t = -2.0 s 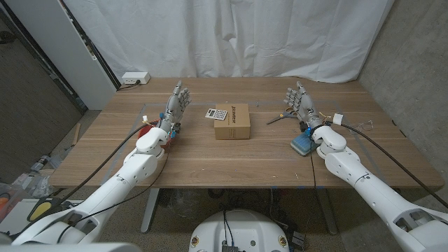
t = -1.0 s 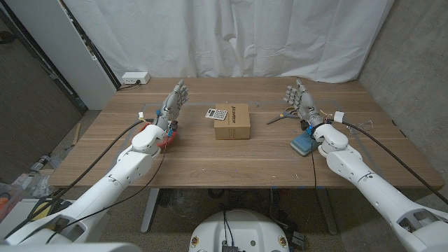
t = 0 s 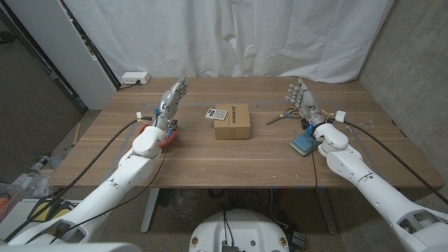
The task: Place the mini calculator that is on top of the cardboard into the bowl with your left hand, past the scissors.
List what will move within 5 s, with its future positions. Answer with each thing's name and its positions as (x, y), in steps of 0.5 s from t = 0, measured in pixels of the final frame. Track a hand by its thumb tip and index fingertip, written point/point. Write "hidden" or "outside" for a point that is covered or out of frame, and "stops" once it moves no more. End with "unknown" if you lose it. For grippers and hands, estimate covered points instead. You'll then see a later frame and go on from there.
left robot hand: (183, 78)/(186, 83) (181, 81)/(181, 81) (180, 84)/(176, 81) (181, 87)/(175, 81) (182, 91)/(174, 82) (184, 97)/(175, 84) (186, 102)/(176, 85) (187, 106)/(177, 87) (187, 109)/(179, 88) (186, 111)/(181, 90) (185, 114)/(183, 91)

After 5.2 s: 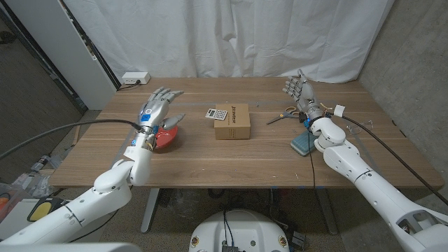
left robot hand: (185, 115)/(183, 92) (184, 115)/(186, 94) (185, 115)/(189, 95) (192, 119)/(197, 99) (199, 122)/(203, 102) (205, 125)/(209, 104) (208, 125)/(212, 106) (211, 125)/(214, 106) (213, 124)/(216, 107) (213, 122)/(216, 109) (214, 120)/(217, 110)
right robot hand: (300, 69)/(289, 77) (302, 67)/(290, 74) (309, 65)/(298, 73) (313, 65)/(302, 72) (317, 64)/(305, 72) (321, 64)/(309, 72) (322, 64)/(309, 73) stops

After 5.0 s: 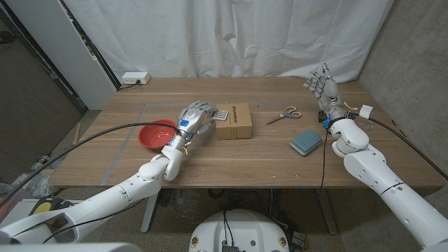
white mini calculator: (218, 115) (218, 115) (219, 114) (219, 114) (219, 114) (217, 111) (216, 108) (214, 105) (209, 104) (203, 104) (196, 105)
left robot hand: (214, 120)/(217, 110) (214, 119)/(217, 110) (214, 117)/(216, 111) (213, 116)/(216, 111) (212, 114)/(215, 110) (210, 111)/(214, 108) (209, 108)/(213, 105) (207, 105)/(210, 102) (202, 104)/(205, 101) (195, 105)/(198, 101) (188, 106)/(192, 102)
right robot hand: (325, 63)/(311, 71) (326, 63)/(311, 71) (327, 63)/(312, 71) (328, 63)/(313, 71) (329, 62)/(314, 70) (330, 62)/(315, 70) (333, 63)/(316, 70) (335, 65)/(318, 72) (337, 65)/(320, 72) stops

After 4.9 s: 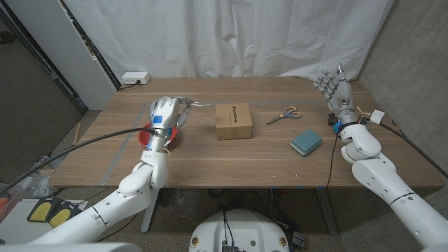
white mini calculator: (198, 104) (190, 109) (181, 113) (172, 116) (163, 118) (156, 121) (153, 122) (155, 124) (157, 125) stops
left robot hand: (190, 105)/(193, 102) (181, 109)/(185, 106) (173, 114)/(176, 110) (164, 117)/(167, 113) (155, 120)/(159, 116) (149, 123)/(152, 119) (145, 124)/(148, 120) (147, 126)/(150, 122) (150, 128)/(153, 123) (150, 129)/(153, 124) (151, 131)/(153, 126)
right robot hand: (339, 64)/(322, 71) (339, 63)/(321, 71) (338, 62)/(320, 70) (335, 61)/(319, 69) (333, 60)/(317, 69) (332, 61)/(316, 69) (331, 61)/(315, 70) (331, 62)/(315, 71) (330, 62)/(315, 72) stops

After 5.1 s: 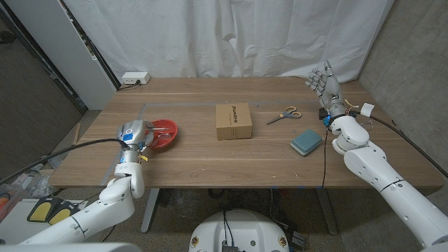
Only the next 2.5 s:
white mini calculator: (156, 129) (157, 131) (157, 133) (158, 135) (159, 137) (160, 139)

